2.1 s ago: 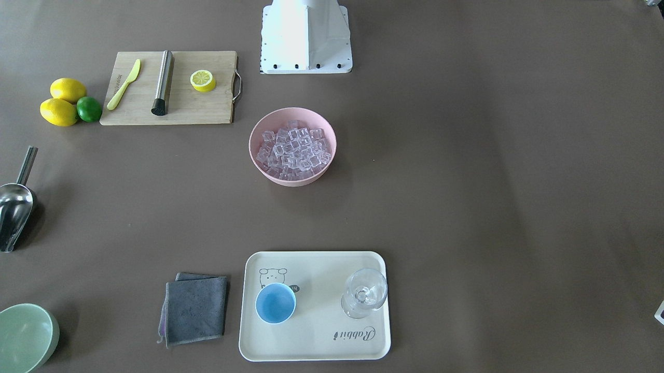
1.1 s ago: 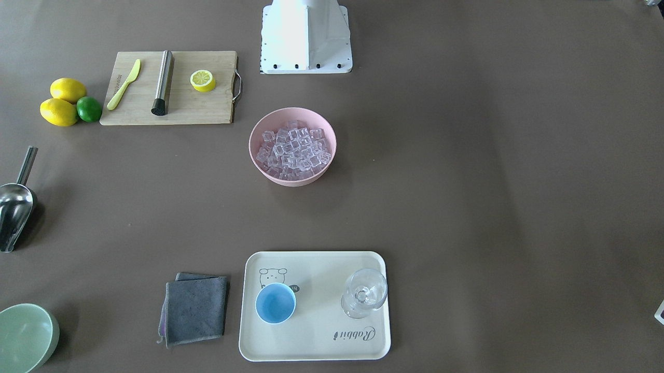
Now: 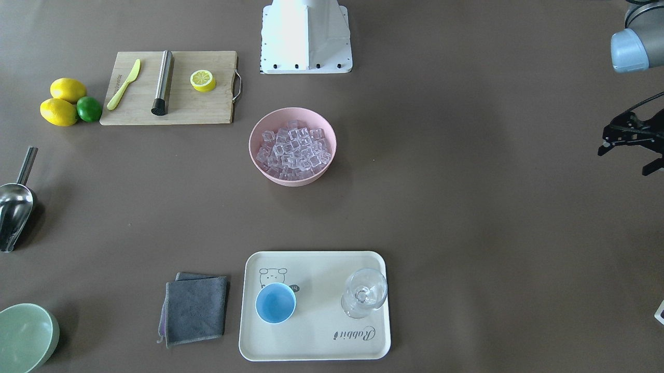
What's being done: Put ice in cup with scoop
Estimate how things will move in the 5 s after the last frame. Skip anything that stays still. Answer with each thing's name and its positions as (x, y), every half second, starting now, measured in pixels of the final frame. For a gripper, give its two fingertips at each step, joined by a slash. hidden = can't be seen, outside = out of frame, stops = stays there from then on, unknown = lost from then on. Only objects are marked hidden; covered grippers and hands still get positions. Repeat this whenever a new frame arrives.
robot's left gripper: (646, 175)/(605, 157) (565, 176)/(531, 150) (535, 175)/(505, 146) (468, 162)/(447, 129) (423, 157)/(410, 123) (403, 173)/(397, 140) (378, 182)/(378, 150) (359, 176)/(361, 145) (346, 168)/(351, 137) (341, 177)/(344, 146) (331, 171)/(332, 142)
robot's right gripper: outside outside outside (8, 182)/outside (30, 174)/outside (46, 170)/(8, 169) (43, 173)/(19, 172) (41, 173)/(22, 173) (34, 170)/(25, 170) (16, 158)/(4, 158) (29, 162)/(17, 165)

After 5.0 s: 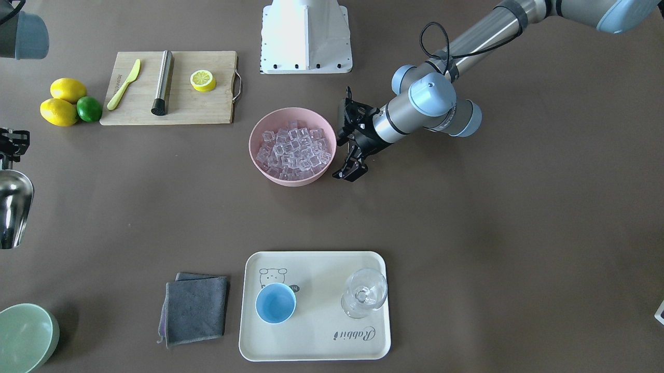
metal scoop: (10, 195) (41, 186) (71, 177) (117, 161) (163, 144) (210, 126) (224, 130) (234, 134) (243, 140) (257, 148) (265, 153)
small portion of clear ice cubes: (282, 152) (282, 152) (282, 152) (282, 152) (282, 152) (282, 152) (282, 152) (282, 152) (284, 153) (290, 155) (298, 157)
robot's right gripper: (30, 162)/(18, 165) (35, 162)/(24, 169) (44, 165)/(37, 174) (87, 158)/(84, 167) (141, 128)/(141, 138) (173, 118)/(173, 127) (190, 117)/(190, 126) (200, 119)/(200, 128) (206, 127)/(206, 135) (218, 137)/(217, 146) (227, 145)/(227, 154)

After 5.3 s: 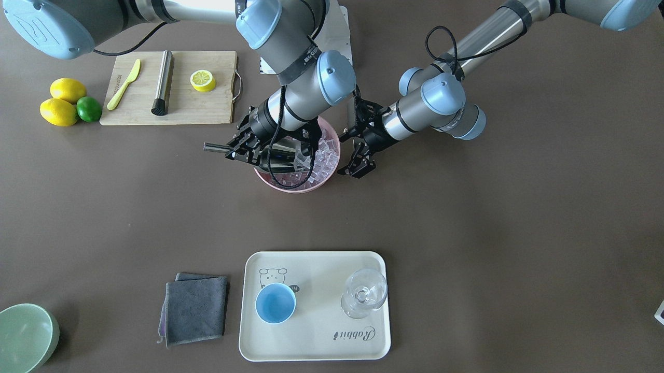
metal scoop: (270, 155) (271, 157) (272, 159) (273, 160) (272, 159) (268, 151) (263, 143) (240, 159) (208, 185) (188, 209) (197, 226)
pink bowl of ice: (297, 152) (296, 155) (297, 158) (298, 161) (300, 163) (305, 161) stops
small portion of clear ice cubes: (302, 159) (303, 160) (303, 162) (303, 163) (299, 161) (289, 153) (279, 145) (255, 162) (223, 191) (202, 215) (204, 231)
robot's left gripper: (340, 172)/(339, 141) (339, 171)/(339, 141) (339, 171)/(339, 141) (341, 175)/(340, 144) (358, 187)/(352, 155) (365, 191)/(357, 158) (361, 189)/(353, 156) (347, 179)/(342, 146) (347, 178)/(343, 146) (378, 177)/(368, 143) (471, 184)/(445, 153)
robot's right gripper: (231, 148)/(231, 156) (231, 153)/(230, 160) (230, 157)/(229, 164) (238, 161)/(236, 168) (238, 161)/(236, 167) (233, 154)/(231, 161) (226, 143)/(223, 149) (219, 146)/(214, 153) (180, 169)/(173, 176) (166, 194)/(157, 201) (177, 186)/(167, 191)

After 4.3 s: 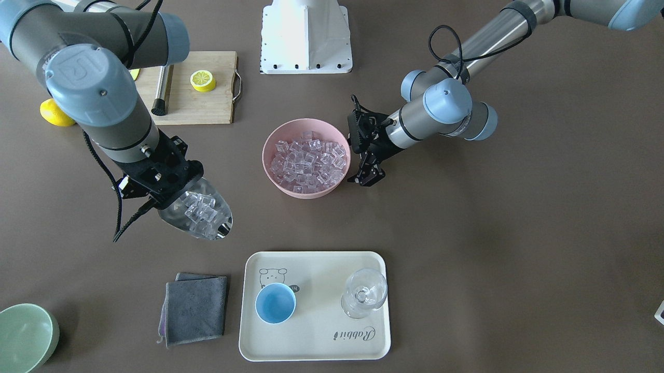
metal scoop: (186, 203) (194, 221) (202, 238) (218, 250) (219, 253) (218, 254) (216, 256) (214, 256) (211, 257) (209, 254) (208, 252)
small portion of clear ice cubes: (201, 210) (203, 226) (205, 242) hidden hidden hidden hidden hidden hidden hidden hidden
robot's left gripper: (359, 179)/(353, 145) (442, 180)/(422, 148) (540, 189)/(504, 166) (624, 177)/(582, 162) outside/(652, 140) outside outside stops
robot's right gripper: (168, 190)/(159, 197) (173, 188)/(163, 194) (179, 191)/(169, 197) (182, 202)/(171, 209) (197, 206)/(187, 213) (189, 218)/(180, 226) (191, 222)/(182, 230) (189, 219)/(180, 227) (179, 215)/(171, 223) (174, 211)/(165, 220) (168, 206)/(160, 216)

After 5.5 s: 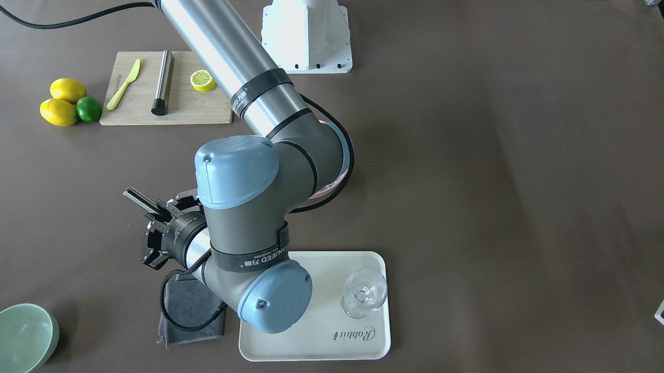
metal scoop: (205, 251) (205, 251) (204, 251) (204, 251) (205, 251) (204, 253) (202, 255) (199, 257) (147, 262) (66, 268) (5, 265)
robot's right gripper: (162, 205)/(154, 214) (162, 207)/(154, 217) (161, 208)/(153, 218) (161, 208)/(153, 219) (164, 209)/(156, 220) (165, 211)/(157, 221) (160, 213)/(152, 223) (163, 217)/(155, 228) (125, 242)/(115, 253) (31, 237)/(17, 248) outside

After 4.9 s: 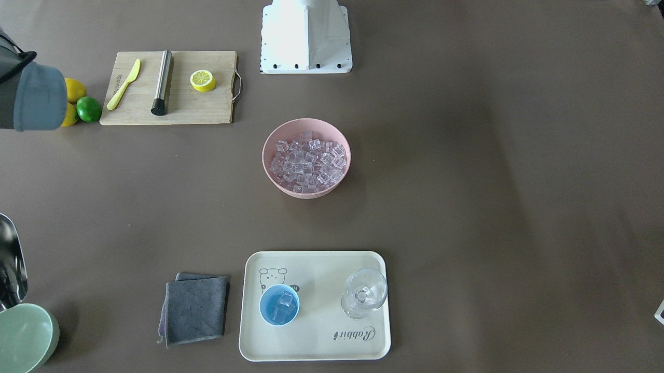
metal scoop: (5, 273) (3, 243) (1, 213) (3, 195) (10, 198) (17, 201) (21, 204) stops
robot's right gripper: outside outside (2, 147)/outside (16, 163)/(7, 164) (30, 166)/(22, 166) (38, 165)/(30, 165) (47, 170)/(39, 170) (54, 174)/(27, 175) (30, 181)/outside outside outside

